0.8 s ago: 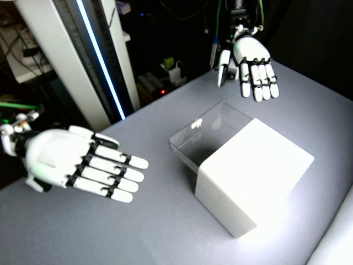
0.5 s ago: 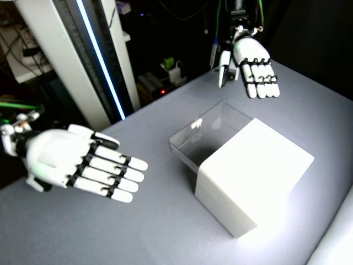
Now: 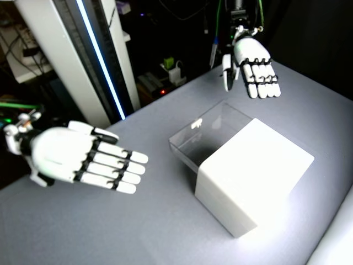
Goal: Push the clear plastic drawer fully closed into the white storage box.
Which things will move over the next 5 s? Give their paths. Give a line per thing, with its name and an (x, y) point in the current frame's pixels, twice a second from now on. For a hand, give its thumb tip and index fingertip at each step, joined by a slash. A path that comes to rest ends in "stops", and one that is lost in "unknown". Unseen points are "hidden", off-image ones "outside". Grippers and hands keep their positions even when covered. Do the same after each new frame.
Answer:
clear plastic drawer: (220, 145) (220, 145) (220, 145) (220, 145) (223, 145) (230, 149) (238, 157) (247, 165) stops
left robot hand: (118, 139)/(147, 160) (129, 129)/(160, 141) (147, 117)/(183, 122) (160, 109)/(198, 110) (163, 107)/(202, 107) (166, 109)/(207, 109) (170, 117)/(212, 121) (173, 125)/(218, 132) (171, 122)/(217, 130) (163, 106)/(208, 107) (146, 115)/(184, 122)
right robot hand: (228, 91)/(254, 98) (234, 90)/(259, 96) (241, 88)/(264, 92) (245, 86)/(268, 90) (244, 84)/(269, 88) (245, 83)/(270, 87) (246, 83)/(270, 87) (247, 84)/(270, 87) (247, 84)/(271, 87) (248, 83)/(272, 86) (243, 80)/(273, 82)

